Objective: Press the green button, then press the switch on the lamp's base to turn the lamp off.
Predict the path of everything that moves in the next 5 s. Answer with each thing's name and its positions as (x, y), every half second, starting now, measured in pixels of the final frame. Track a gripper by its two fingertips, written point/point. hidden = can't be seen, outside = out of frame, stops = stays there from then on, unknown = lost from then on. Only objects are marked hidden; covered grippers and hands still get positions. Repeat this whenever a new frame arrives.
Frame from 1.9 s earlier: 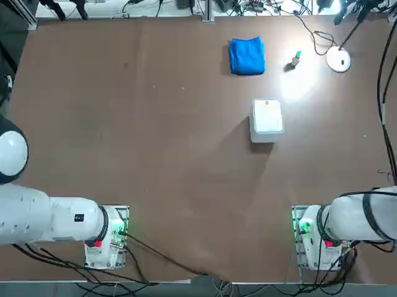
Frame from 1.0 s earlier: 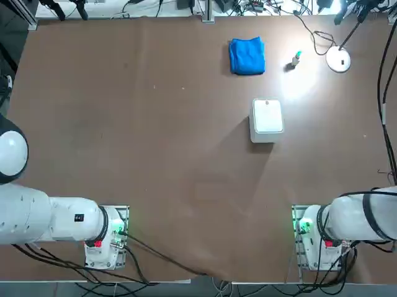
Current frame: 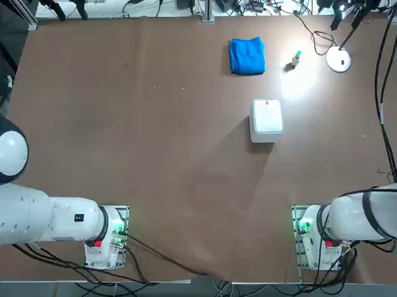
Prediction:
right gripper: (332, 29)/(354, 28) (324, 36)/(334, 35) (312, 42)/(316, 42) (303, 46)/(306, 46) (300, 50)/(302, 50) (297, 53)/(300, 53) (297, 54)/(299, 54) (296, 55)/(299, 55) (297, 53)/(300, 53) (300, 48)/(303, 48) (310, 44)/(313, 44)

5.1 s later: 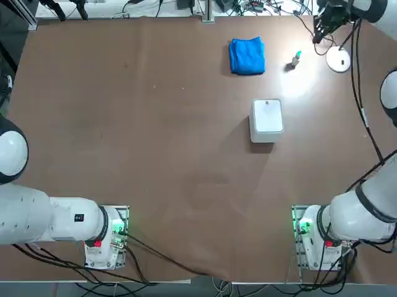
right gripper: (313, 43)/(316, 43) (340, 51)/(344, 53) (349, 59)/(353, 61) (345, 62)/(347, 64) (342, 63)/(344, 65) (341, 63)/(344, 64) (340, 64)/(342, 65) (339, 64)/(342, 65) (339, 65)/(341, 66) (338, 64)/(341, 65) (342, 59)/(348, 61)

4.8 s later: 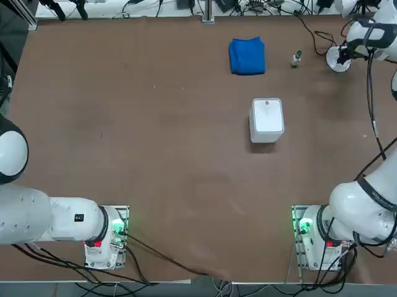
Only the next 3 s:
right gripper: (337, 62)/(341, 64) (347, 56)/(355, 58) (345, 43)/(359, 44) (325, 25)/(345, 25) (318, 19)/(339, 17) (326, 22)/(348, 20) (334, 25)/(357, 23)

